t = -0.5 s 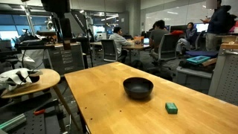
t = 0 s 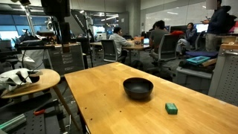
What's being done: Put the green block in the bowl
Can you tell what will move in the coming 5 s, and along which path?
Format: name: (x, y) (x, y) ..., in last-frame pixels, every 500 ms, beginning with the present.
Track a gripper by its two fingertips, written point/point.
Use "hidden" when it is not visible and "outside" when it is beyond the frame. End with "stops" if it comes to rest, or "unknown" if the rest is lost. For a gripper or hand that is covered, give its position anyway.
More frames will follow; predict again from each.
gripper: (66, 52)/(61, 44) (71, 52)/(65, 45) (87, 58)/(82, 50) (109, 61)/(103, 54) (134, 65)/(127, 58) (154, 78)/(145, 68) (167, 90)/(157, 79) (174, 104)/(164, 91) (178, 113)/(168, 99) (176, 117)/(167, 104) (175, 115)/(170, 107)

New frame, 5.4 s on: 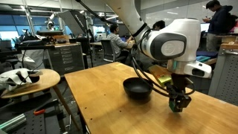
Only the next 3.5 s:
green block: (175, 106) (172, 92) (155, 79) (137, 76) (134, 83) (138, 88) stops
gripper: (177, 112)/(172, 105) (175, 97)/(169, 91) (158, 83)/(153, 79) (138, 79)/(134, 76) (135, 86)/(131, 83) (135, 89)/(128, 83) (138, 79)/(130, 73) (140, 67)/(132, 62)

